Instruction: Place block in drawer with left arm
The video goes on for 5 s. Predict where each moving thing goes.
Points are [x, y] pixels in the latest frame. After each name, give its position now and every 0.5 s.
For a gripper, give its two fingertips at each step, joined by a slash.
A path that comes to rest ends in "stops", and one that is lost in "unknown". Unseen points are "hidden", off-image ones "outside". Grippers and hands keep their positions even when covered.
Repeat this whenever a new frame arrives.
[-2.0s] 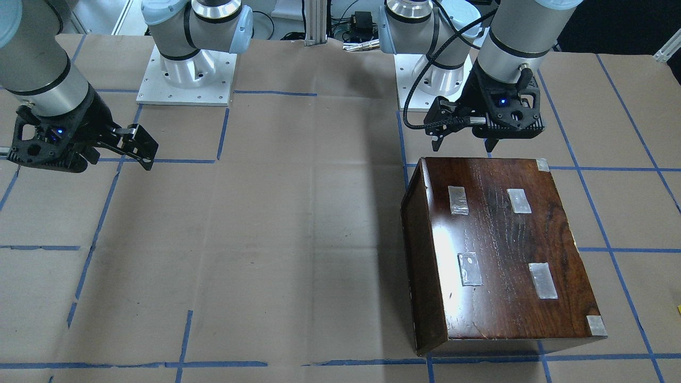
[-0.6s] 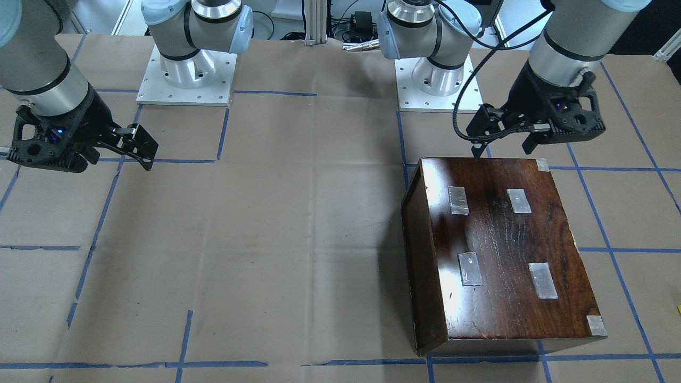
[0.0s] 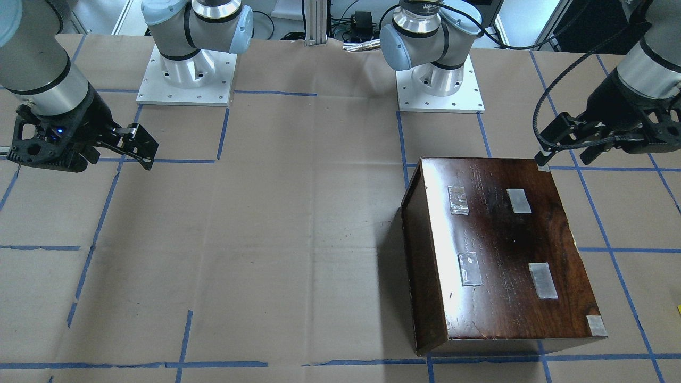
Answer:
light wooden drawer: hidden hidden hidden hidden hidden hidden hidden hidden [515, 253] [526, 253] [538, 253]
robot's left gripper: [578, 162]/[537, 163] [619, 177]/[581, 175] [633, 199]/[599, 192] [618, 207]/[587, 200] [604, 219]/[575, 212] [595, 233]/[566, 225] [594, 242]/[565, 234] [593, 247]/[564, 239] [595, 249]/[565, 241] [607, 253]/[577, 245] [617, 251]/[587, 243]

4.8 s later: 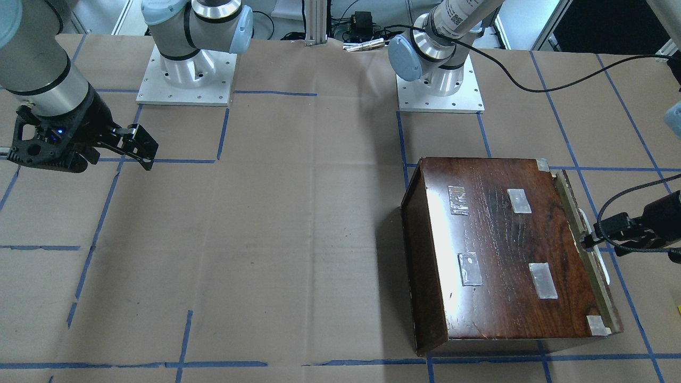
light wooden drawer: [531, 253] [546, 253] [561, 253] [572, 253] [579, 253] stops
robot's left gripper: [613, 252]/[583, 244] [624, 249]/[594, 242] [646, 248]/[614, 241] [663, 247]/[631, 241] outside/[654, 238] outside outside outside outside outside outside

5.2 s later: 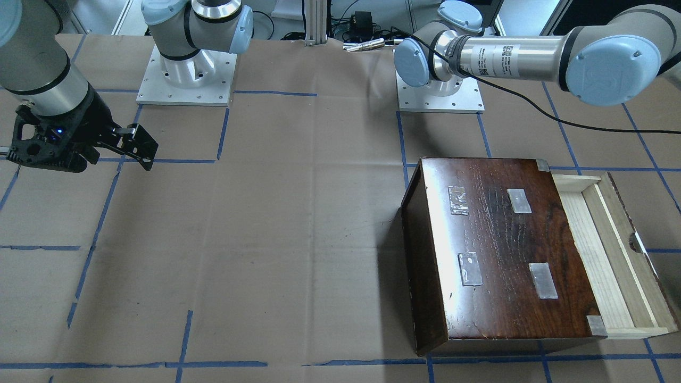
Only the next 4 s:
yellow block: hidden hidden hidden [663, 220] [627, 223] [602, 227] [597, 233] [591, 235] [585, 235]
robot's left gripper: outside outside outside [677, 220]/[655, 220] [633, 219]/[609, 220] [605, 226]/[582, 228] [595, 233]/[573, 235] [616, 231]/[578, 234] [627, 219]/[586, 223]

